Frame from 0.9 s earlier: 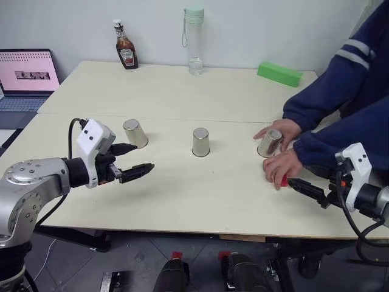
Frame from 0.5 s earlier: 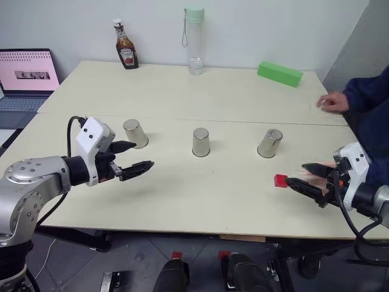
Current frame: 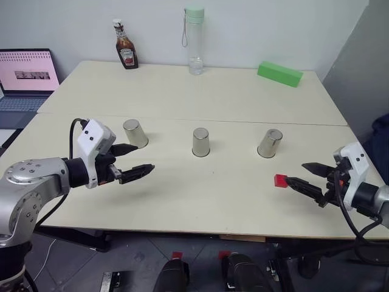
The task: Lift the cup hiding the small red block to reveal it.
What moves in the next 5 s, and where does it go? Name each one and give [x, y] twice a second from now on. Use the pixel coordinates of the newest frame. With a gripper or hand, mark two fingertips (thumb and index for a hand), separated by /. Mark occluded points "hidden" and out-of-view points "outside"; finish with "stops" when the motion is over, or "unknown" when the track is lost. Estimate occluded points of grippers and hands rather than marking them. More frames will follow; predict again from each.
steel cup: [270, 144] [270, 144] [270, 144] [283, 159] [279, 158] [267, 143] [227, 135] [205, 136] [201, 138] [202, 138] [204, 138]
steel cup: [201, 142] [201, 142] [201, 142] [201, 142] [201, 142] [209, 142] [252, 142] [270, 142] [271, 143] [273, 144] [275, 145]
left gripper: [155, 166]/[139, 147] [157, 165]/[140, 147] [158, 166]/[141, 147] [158, 166]/[142, 147] [159, 167]/[143, 147] [158, 165]/[142, 145] [158, 165]/[142, 145] [157, 165]/[141, 146] [157, 166]/[141, 147] [166, 162]/[150, 145] [189, 151]/[172, 139]
right gripper: [285, 179]/[301, 165] [284, 176]/[301, 162] [281, 176]/[299, 163] [280, 176]/[299, 163] [280, 176]/[300, 163] [280, 174]/[299, 161] [279, 171]/[299, 160] [278, 171]/[298, 159] [278, 172]/[297, 160] [269, 170]/[288, 157] [250, 166]/[268, 151]
hand on the left: outside outside [329, 120]/[323, 117] [308, 152]/[286, 153] [294, 159]/[268, 159] [277, 149]/[256, 147] [235, 144]/[217, 141] [213, 146]/[195, 142] [243, 131]/[226, 127] [298, 106]/[286, 103] outside
hand on the right: outside outside outside outside outside [338, 96]/[329, 106] [288, 121]/[279, 129] [277, 136]/[261, 145] [301, 156]/[283, 162] [353, 198]/[342, 206] outside

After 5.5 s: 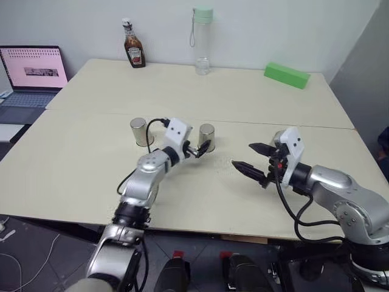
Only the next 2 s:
steel cup: [207, 138] [202, 132] [199, 125] [181, 137] [174, 143]
left gripper: [211, 141]/[193, 134] [212, 131]/[193, 127] [211, 122]/[190, 119] [193, 131]/[171, 129] [177, 145]/[157, 134]
right gripper: [231, 161]/[248, 145] [241, 162]/[259, 146] [249, 161]/[269, 147] [247, 160]/[267, 146] [245, 160]/[265, 145]

